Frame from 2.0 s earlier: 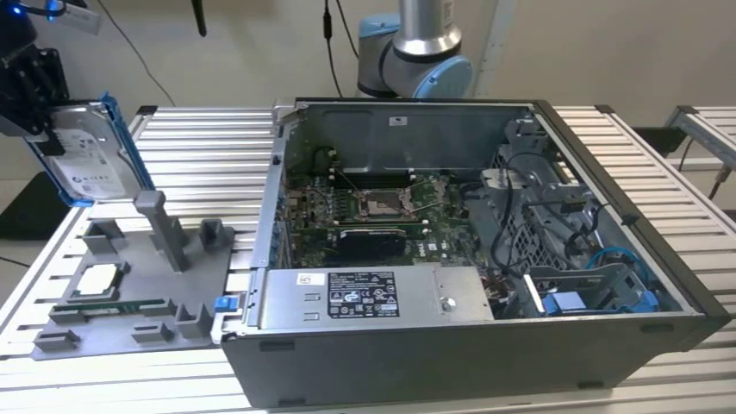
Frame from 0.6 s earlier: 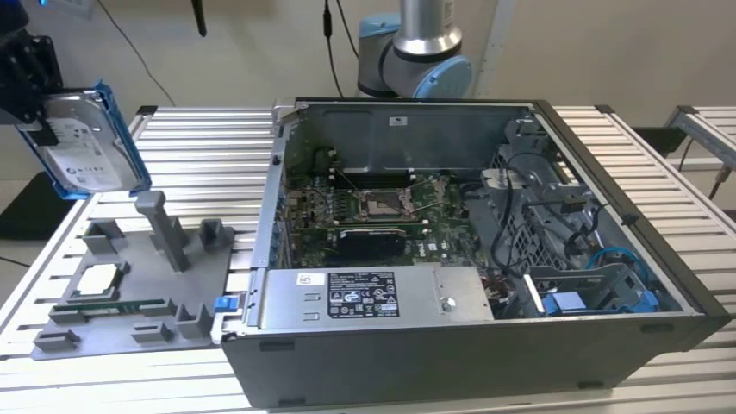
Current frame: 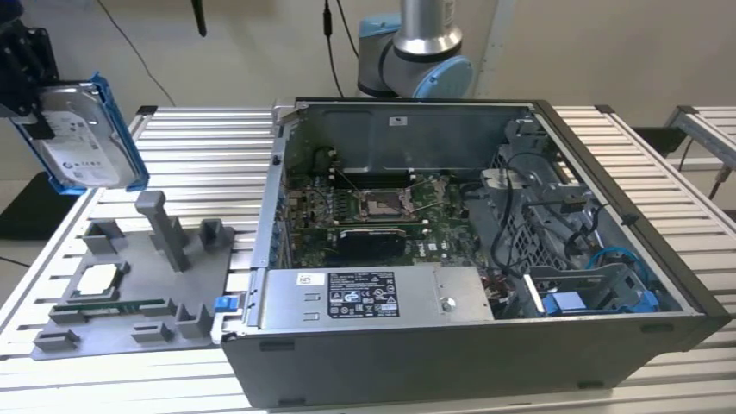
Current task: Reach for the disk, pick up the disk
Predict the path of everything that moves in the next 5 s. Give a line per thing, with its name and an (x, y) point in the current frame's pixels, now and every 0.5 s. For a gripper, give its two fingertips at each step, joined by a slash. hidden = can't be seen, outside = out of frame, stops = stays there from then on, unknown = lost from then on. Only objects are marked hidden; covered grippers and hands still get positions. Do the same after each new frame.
hard disk in blue caddy: (77, 136) (72, 128) (68, 120) (65, 112) (61, 105) (57, 99) (54, 93) (50, 86) (47, 81) (43, 75) (38, 68)
gripper: (54, 128)/(54, 128) (48, 119)/(48, 119) (43, 111)/(43, 111) (38, 103)/(38, 103) (33, 96)/(33, 96) (29, 89)/(29, 89) (25, 82)/(25, 82) (21, 76)/(21, 76) (18, 72)/(18, 72) (14, 64)/(14, 64) (10, 58)/(10, 58)

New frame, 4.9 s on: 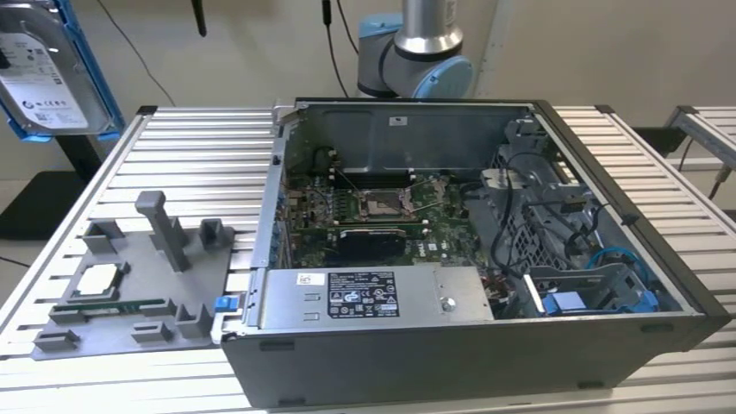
hard disk in blue caddy: (39, 69) (35, 63) (32, 56) (28, 50) (25, 44) (21, 38) (18, 32) (26, 30) (52, 31) (72, 32) (95, 33)
gripper: (11, 59)/(11, 59) (7, 54)/(7, 54) (3, 48)/(3, 48) outside outside outside outside outside (24, 19)/(24, 19) (49, 20)/(49, 20) (73, 21)/(73, 21)

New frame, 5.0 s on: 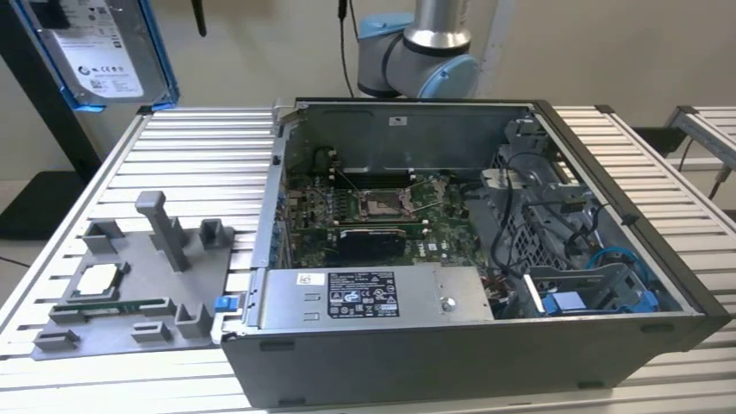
hard disk in blue caddy: (95, 33) (122, 34) (145, 35) (166, 36) (189, 37) (213, 38) (231, 39) (243, 40) (257, 40) (274, 41) (291, 42)
gripper: (73, 21)/(73, 21) (98, 23)/(98, 23) (122, 25)/(122, 25) (146, 26)/(146, 26) (171, 28)/(171, 28) (191, 29)/(191, 29) (210, 30)/(210, 30) (226, 31)/(226, 31) (237, 32)/(237, 32) (256, 33)/(256, 33) (277, 34)/(277, 34)

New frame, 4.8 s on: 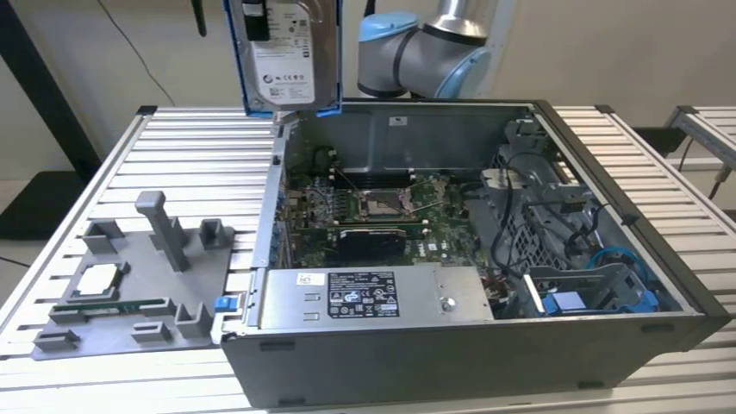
hard disk in blue caddy: (284, 41) (302, 42) (322, 43) (343, 43) (355, 44) (371, 44) (388, 44) (408, 45) (428, 45) (446, 45) (463, 46)
gripper: (269, 33)/(269, 33) (288, 34)/(288, 34) (307, 35)/(307, 35) (322, 36)/(322, 36) (333, 36)/(333, 36) (346, 37)/(346, 37) (366, 38)/(366, 38) (386, 38)/(386, 38) (406, 39)/(406, 39) (425, 40)/(425, 40) (443, 40)/(443, 40)

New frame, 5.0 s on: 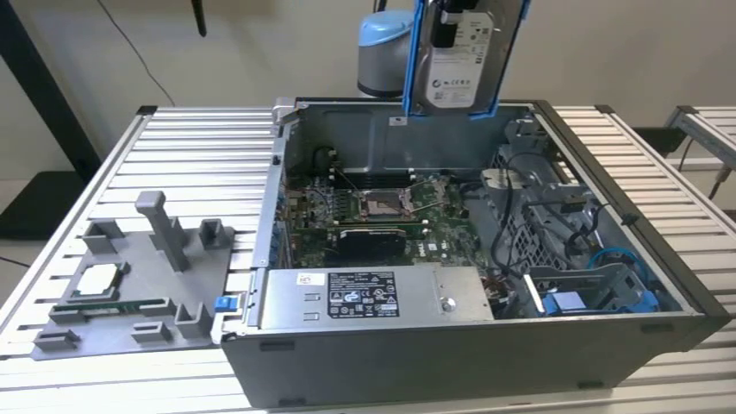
hard disk in blue caddy: (463, 46) (475, 46) (487, 47) (499, 47) (510, 47) (517, 47) (530, 48) (540, 49) (544, 50) stops
gripper: (443, 40)/(443, 40) (457, 41)/(457, 41) (470, 42)/(470, 42) (481, 42)/(481, 42) (489, 42)/(489, 42) (496, 42)/(496, 42) (511, 43)/(511, 43) (521, 44)/(521, 44) stops

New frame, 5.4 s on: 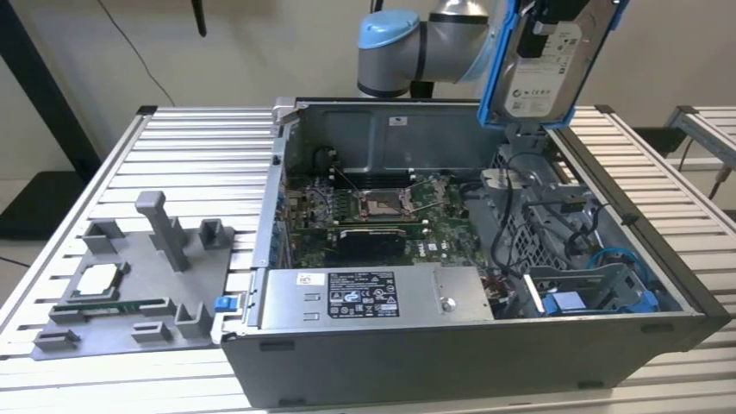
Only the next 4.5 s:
hard disk in blue caddy: (550, 55) (556, 61) (562, 66) (566, 70) (570, 73) (575, 77) (580, 81) (586, 86) (592, 91) (598, 96)
gripper: (528, 51)/(528, 51) (533, 56)/(533, 56) (538, 62)/(538, 62) (543, 67)/(543, 67) (547, 71)/(547, 71) (550, 74)/(550, 74) (553, 76)/(553, 76) (555, 79)/(555, 79) (561, 85)/(561, 85) (568, 91)/(568, 91)

